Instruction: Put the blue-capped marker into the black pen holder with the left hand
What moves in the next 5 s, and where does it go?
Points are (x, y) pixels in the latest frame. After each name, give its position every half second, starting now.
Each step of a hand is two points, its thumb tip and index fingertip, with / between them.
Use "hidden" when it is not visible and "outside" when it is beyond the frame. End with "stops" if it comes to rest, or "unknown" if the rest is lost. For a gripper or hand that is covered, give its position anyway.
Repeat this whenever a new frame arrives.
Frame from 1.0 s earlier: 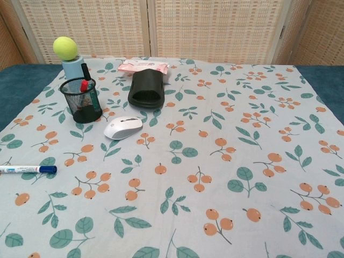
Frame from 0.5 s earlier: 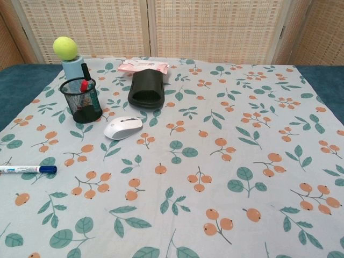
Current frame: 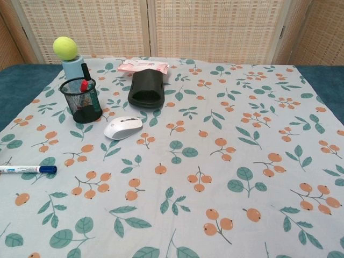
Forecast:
blue-capped white marker: (26, 169) (26, 169) (26, 169) (26, 169) (26, 170) (25, 172) (25, 159) (6, 62) (43, 33) (66, 43) (73, 61)
left robot hand: outside (18, 155)/(47, 104) (42, 175)/(63, 146) (41, 176)/(49, 160) (39, 175)/(41, 166) (38, 175)/(38, 168) (35, 164)/(38, 156) (17, 55)/(21, 46) (43, 28)/(46, 18) (64, 40)/(66, 30) (71, 59)/(74, 51)

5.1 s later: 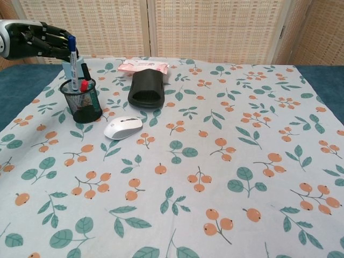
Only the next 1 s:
blue-capped white marker: (74, 63) (79, 78) (81, 95)
left robot hand: (71, 61)/(75, 53) (75, 59)/(79, 50) (61, 35)/(64, 31)

